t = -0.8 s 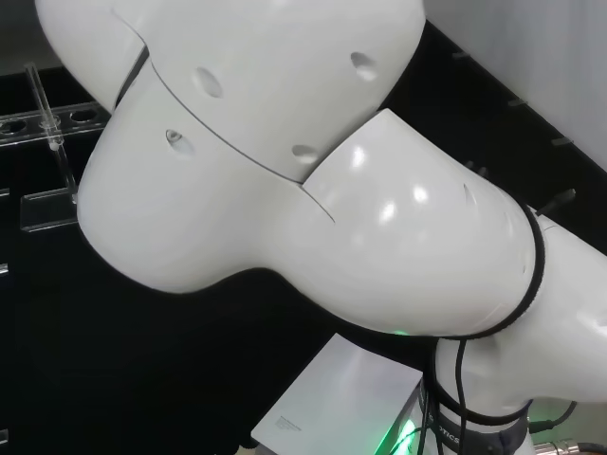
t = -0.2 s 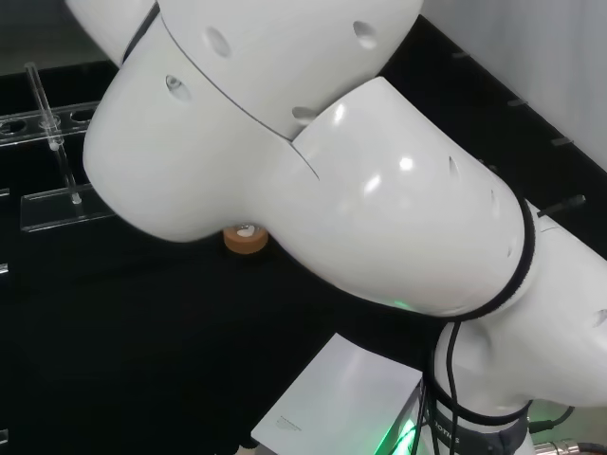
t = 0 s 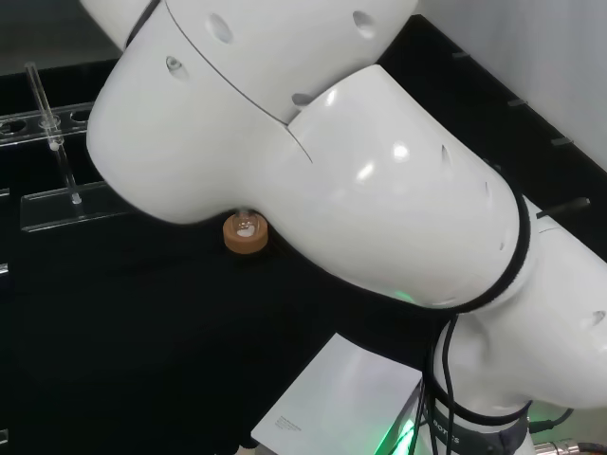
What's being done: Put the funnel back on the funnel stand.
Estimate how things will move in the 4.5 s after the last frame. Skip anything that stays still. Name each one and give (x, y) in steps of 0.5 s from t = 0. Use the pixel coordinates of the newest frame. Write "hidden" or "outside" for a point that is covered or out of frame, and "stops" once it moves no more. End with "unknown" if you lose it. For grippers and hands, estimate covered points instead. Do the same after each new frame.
robot's hand: (240, 79) (231, 43) (221, 34) (211, 46) (207, 55) (205, 69) (201, 80) (190, 73) (196, 61) (225, 46)

